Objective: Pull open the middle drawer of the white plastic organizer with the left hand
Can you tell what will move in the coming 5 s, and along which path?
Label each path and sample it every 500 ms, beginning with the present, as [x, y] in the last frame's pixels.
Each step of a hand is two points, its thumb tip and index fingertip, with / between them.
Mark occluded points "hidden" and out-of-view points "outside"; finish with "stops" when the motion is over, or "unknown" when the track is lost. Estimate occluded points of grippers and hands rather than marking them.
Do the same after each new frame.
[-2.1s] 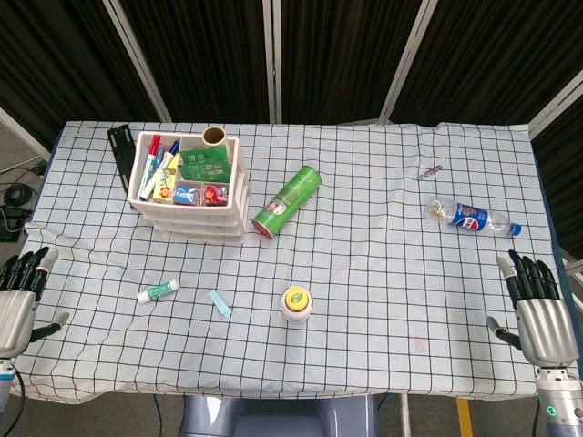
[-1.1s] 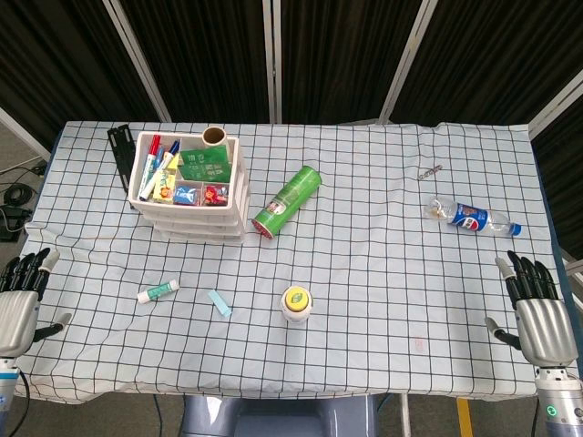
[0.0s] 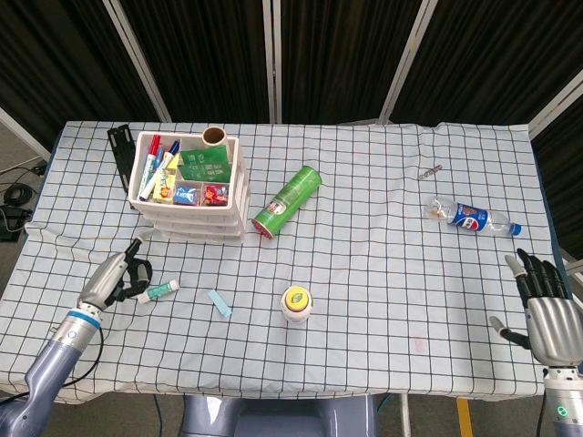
left robot hand: [144, 282]/[152, 230] [166, 273]/[177, 225] [180, 266]/[191, 221] [187, 262]/[198, 219] [192, 261]/[202, 220] [196, 265]/[207, 225] [195, 270]/[206, 230] [191, 275]/[203, 234] [195, 272]/[205, 230] [197, 266]/[209, 224] [202, 263]/[213, 222]

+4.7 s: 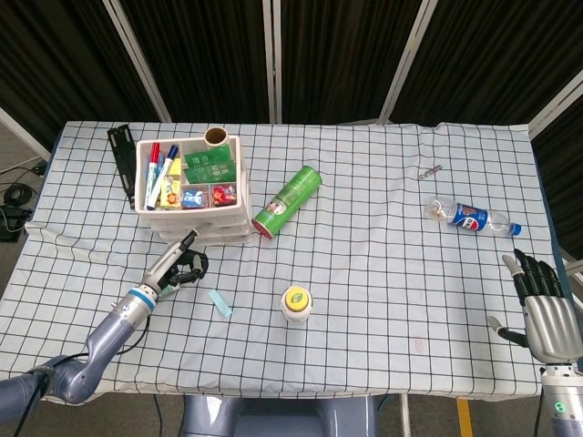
clear plastic drawer: [199, 209] [200, 208] [200, 212] [200, 212] [200, 212] [200, 212] [200, 212] [201, 215] [202, 225] [203, 238] [204, 244]
small white item with black cord loop: hidden hidden hidden hidden hidden hidden hidden hidden [220, 219] [220, 233] [222, 238]
left robot hand: [198, 266]/[210, 224] [204, 261]/[215, 221] [202, 272]/[215, 235] [191, 281]/[207, 247] [171, 271]/[185, 237] [173, 262]/[187, 229] [174, 257]/[188, 225] [175, 259]/[191, 232] [176, 267]/[193, 250] [175, 281]/[195, 266] [177, 287]/[198, 273]

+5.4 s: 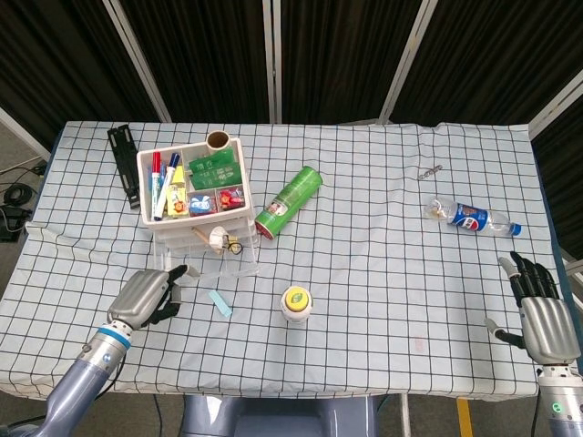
left robot hand: [176, 290]/[198, 276] [170, 281]/[190, 254] [169, 271]/[187, 243] [176, 255]/[192, 228] [188, 247]/[210, 231] [197, 247]/[219, 235] [201, 250]/[221, 237] [209, 248]/[229, 238] stops

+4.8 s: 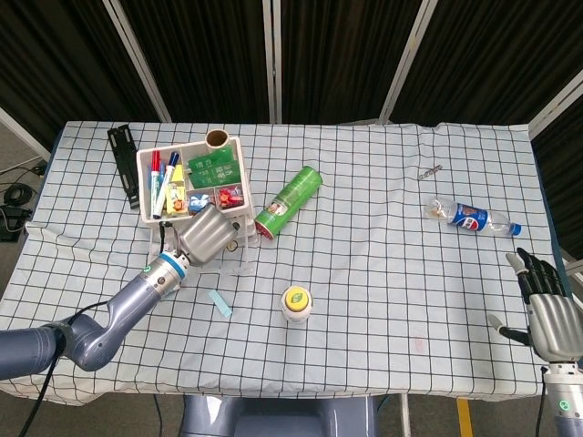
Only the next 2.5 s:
small white item with black cord loop: [219, 238] [217, 240] [212, 236] [185, 233] [142, 246] [122, 255]
left robot hand: [211, 244]/[226, 234] [211, 245]/[225, 235] [205, 243]/[220, 231] [179, 243]/[194, 226] [138, 259]/[144, 238] [120, 267]/[120, 248]

